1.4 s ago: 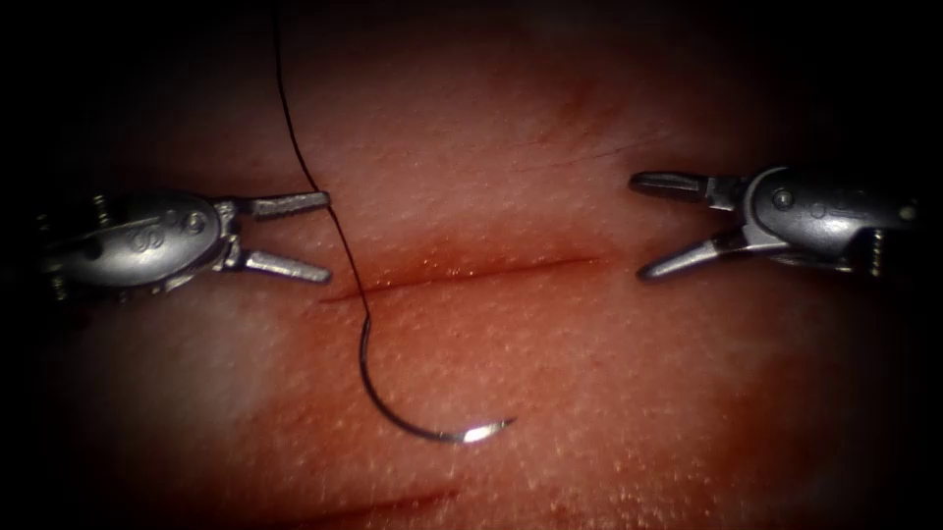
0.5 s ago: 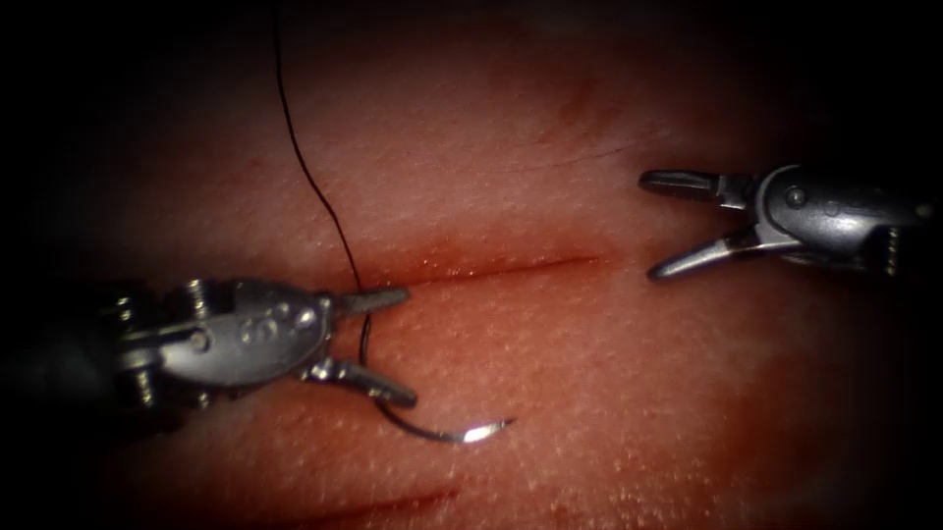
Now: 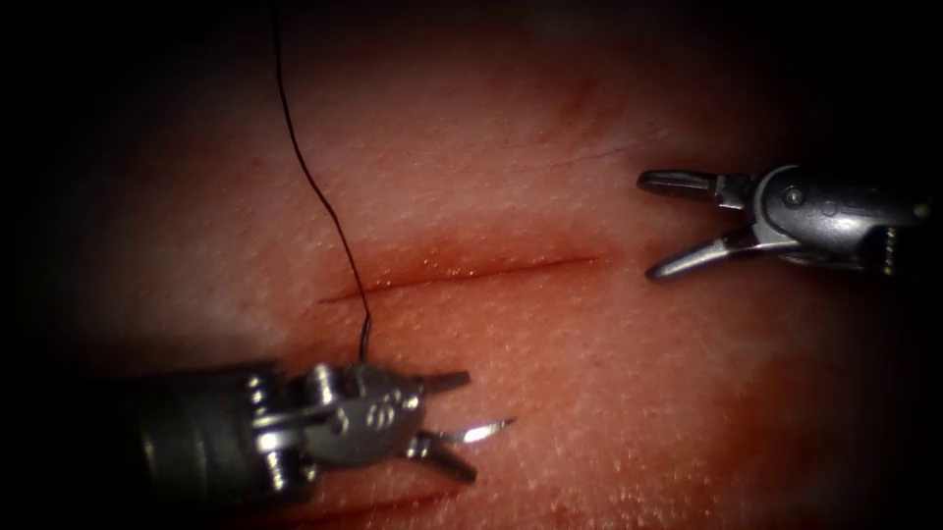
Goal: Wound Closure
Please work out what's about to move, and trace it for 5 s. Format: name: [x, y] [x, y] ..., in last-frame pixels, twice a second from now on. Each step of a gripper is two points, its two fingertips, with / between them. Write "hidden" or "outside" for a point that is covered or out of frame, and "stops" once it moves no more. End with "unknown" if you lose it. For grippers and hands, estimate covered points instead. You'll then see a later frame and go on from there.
curved suture needle: [408, 405] [399, 381] [390, 357] [391, 275] [401, 206] [408, 194] [411, 201] [418, 209] [429, 216] [435, 225] [440, 229]
black suture thread: [304, 165] [325, 147] [347, 129] [376, 80] [395, 41] [410, 35] [421, 37] [429, 40] [442, 44] [447, 47] [451, 49]
left gripper: [469, 378]/[474, 477] [461, 381]/[464, 446] [453, 383]/[454, 414] [445, 322]/[443, 344] [440, 272]/[436, 297] [436, 274]/[431, 300] [434, 286]/[429, 311] [440, 295]/[434, 320] [450, 304]/[446, 332] [455, 314]/[450, 342] [451, 304]/[439, 359]
right gripper: [639, 180]/[648, 274] [632, 179]/[636, 271] [625, 178]/[624, 268] [590, 167]/[582, 244] [533, 149]/[522, 203] [491, 150]/[488, 187] [453, 162]/[459, 194] [415, 169]/[424, 198] [391, 173]/[402, 201] [385, 196]/[394, 211] [387, 208]/[393, 214]

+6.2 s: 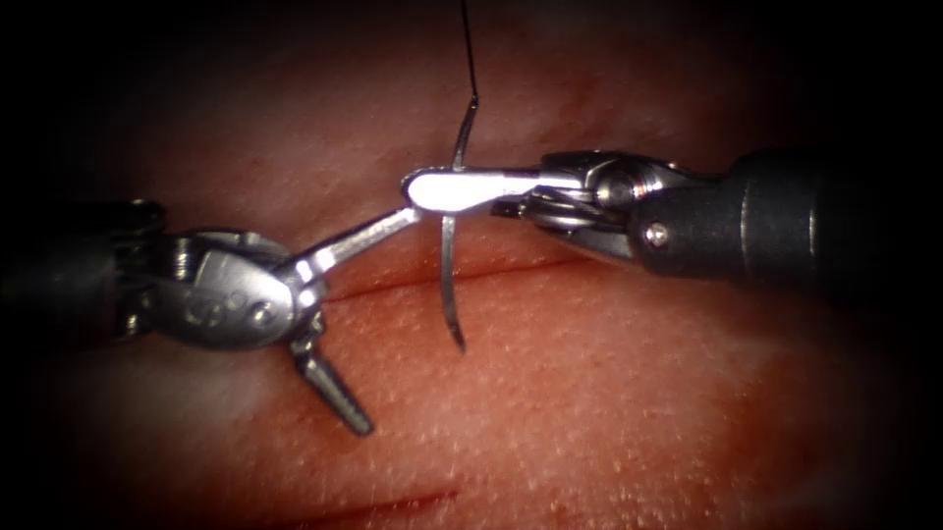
curved suture needle: [452, 227] [428, 228] [403, 229] [385, 209] [377, 196] [373, 186] [368, 193] [367, 230] [376, 264] [385, 275] [387, 271]
black suture thread: [469, 50] [426, 63] [383, 75] [339, 82] [318, 94] [308, 99] [294, 113] [283, 160] [303, 179] [324, 178] [333, 161]
left gripper: [417, 213]/[368, 430] [398, 265]/[372, 390] [378, 317]/[375, 350] [386, 332]/[389, 346] [401, 322]/[404, 339] [405, 335]/[408, 348] [396, 350]/[399, 361] [364, 373]/[365, 385] [354, 371]/[355, 385] [361, 357]/[363, 372] [372, 349]/[375, 365]
right gripper: [404, 183]/[410, 191] [384, 165]/[387, 182] [365, 148]/[364, 173] [344, 135]/[343, 162] [335, 130]/[333, 158] [329, 126]/[329, 153] [322, 141]/[324, 167] [324, 190]/[327, 215] [338, 229]/[338, 253] [351, 245]/[349, 268] [354, 241]/[350, 263]

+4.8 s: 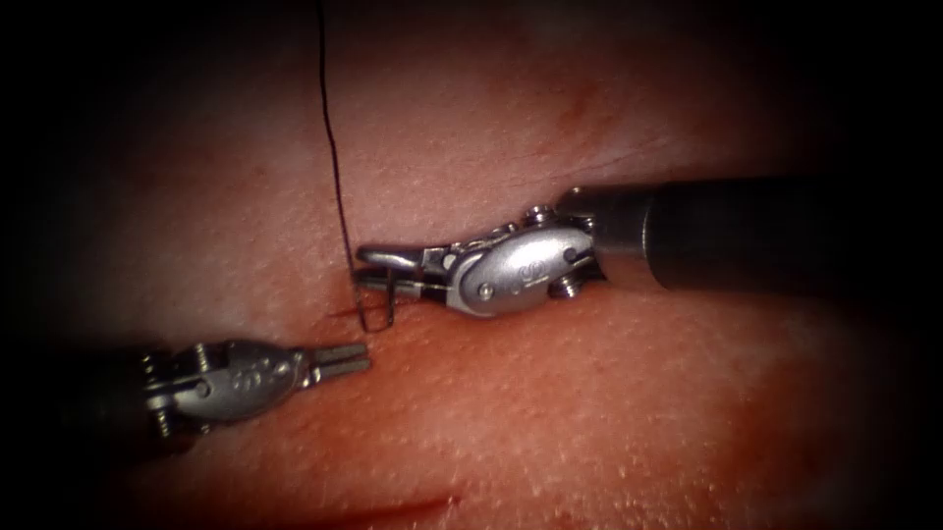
curved suture needle: [390, 281] [381, 256] [372, 231] [368, 230] [366, 246] [363, 263] [363, 278] [373, 283] [382, 288] stops
black suture thread: [336, 177] [328, 137] [320, 97] [313, 79] [298, 84] [276, 95] [264, 102] [297, 99] [324, 96] [328, 98] [333, 100]
left gripper: [365, 349]/[368, 365] [381, 349]/[384, 364] [397, 349]/[400, 363] [404, 351]/[406, 363] [397, 354]/[399, 365] [387, 357]/[388, 369] [378, 360]/[379, 372] [373, 364]/[375, 375] [371, 361]/[374, 379] [378, 331]/[388, 383] [390, 310]/[405, 381]
right gripper: [358, 255]/[355, 277] [348, 221]/[343, 242] [337, 187]/[332, 207] [326, 179]/[323, 195] [320, 187]/[317, 207] [319, 195]/[312, 225] [320, 203]/[310, 239] [327, 211]/[321, 231] [342, 210]/[338, 221] [388, 176]/[378, 201] [427, 147]/[413, 184]

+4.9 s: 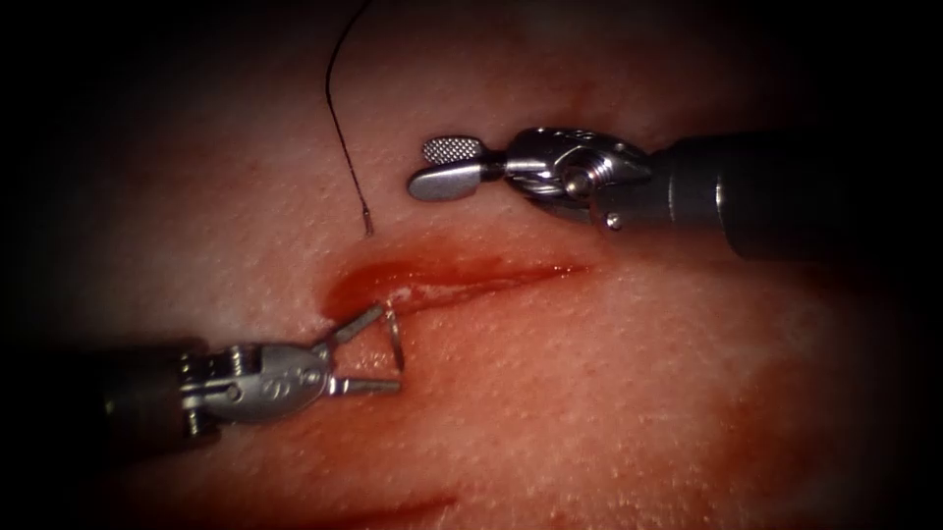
curved suture needle: [385, 293] [397, 289] [396, 297] [400, 325] [391, 351] [362, 187] [371, 188] [395, 238] [417, 243] [424, 252] [433, 258]
black suture thread: [332, 100] [340, 100] [336, 110] [376, 113] [378, 129] [347, 127] [346, 138] [352, 152] [355, 149] [360, 151] [364, 151]
left gripper: [383, 308]/[399, 386] [417, 320]/[426, 362] [422, 334]/[432, 362] [427, 360]/[429, 383] [405, 384]/[404, 414] [391, 232]/[396, 268] [402, 244]/[406, 274] [423, 303]/[426, 325] [443, 303]/[446, 325] [454, 313]/[457, 337] [441, 298]/[454, 362]
right gripper: [424, 149]/[410, 185] [439, 143]/[424, 178] [454, 151]/[447, 172] [454, 171]/[451, 183] [461, 189]/[459, 196] [464, 202]/[462, 208] [456, 203]/[455, 215] [433, 208]/[432, 225] [398, 211]/[396, 225] [392, 222]/[392, 233] [393, 230]/[393, 237]

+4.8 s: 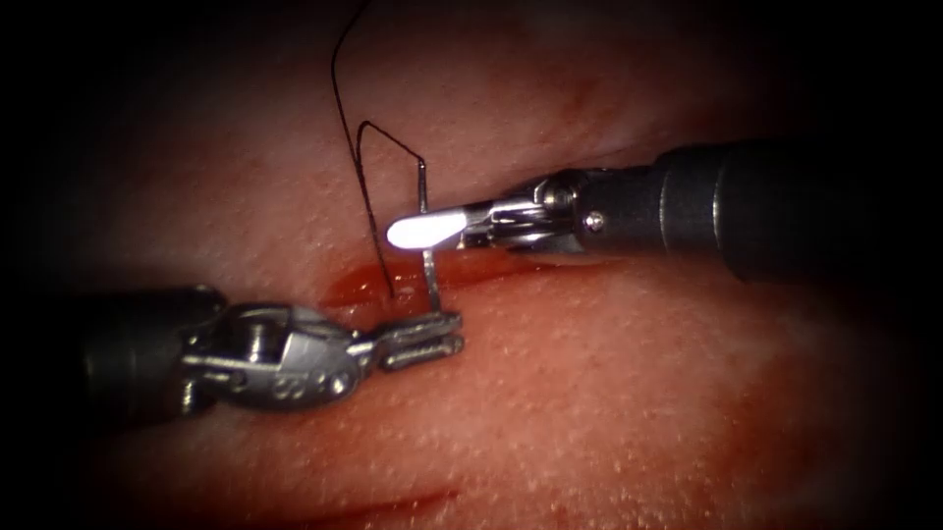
curved suture needle: [429, 258] [439, 258] [439, 249] [449, 264] [436, 257] [423, 251] [409, 247] [397, 260] [379, 281] [373, 296] [378, 287]
black suture thread: [362, 152] [367, 150] [370, 147] [374, 147] [371, 149] [367, 151] [360, 152] [345, 158] [334, 168] [331, 173] [337, 167]
left gripper: [460, 319]/[463, 344] [414, 265]/[441, 389] [364, 318]/[368, 333] [355, 299]/[357, 311] [358, 301]/[359, 311] [361, 302]/[361, 312] [363, 304]/[362, 313] [368, 302]/[365, 313] [363, 302]/[362, 314] [342, 291]/[347, 326] [334, 310]/[348, 371]
right gripper: [389, 230]/[389, 237] [399, 230]/[399, 237] [401, 209]/[401, 216] [408, 205]/[410, 219] [402, 188]/[402, 206] [397, 171]/[394, 192] [387, 159]/[381, 184] [371, 181]/[364, 208] [349, 222]/[343, 250] [343, 246]/[337, 274] [348, 228]/[340, 254]

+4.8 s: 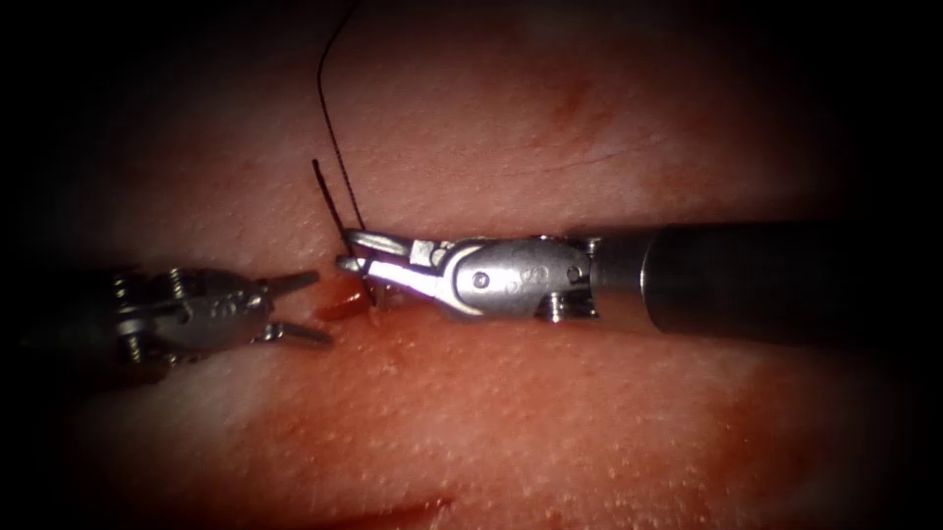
curved suture needle: [377, 291] [380, 281] [381, 271] [380, 259] [376, 249] [376, 250] [373, 259] [341, 274] [338, 275] [350, 258] [357, 247]
black suture thread: [334, 171] [340, 162] [340, 157] [340, 153] [333, 152] [327, 153] [330, 160] [315, 168] [313, 173] [317, 162] [320, 156]
left gripper: [318, 275]/[332, 342] [357, 362]/[373, 415] [386, 393]/[398, 435] [403, 404]/[412, 438] [405, 402]/[411, 434] [408, 406]/[413, 436] [407, 415]/[413, 442] [404, 418]/[408, 445] [403, 418]/[407, 444] [400, 409]/[403, 436] [399, 403]/[402, 431]
right gripper: [346, 236]/[339, 262] [351, 216]/[342, 241] [350, 200]/[344, 223] [347, 182]/[342, 204] [339, 178]/[336, 196] [342, 187]/[339, 203] [334, 197]/[332, 215] [306, 248]/[305, 256] [306, 248]/[301, 262] [338, 229]/[319, 274] [342, 202]/[305, 265]

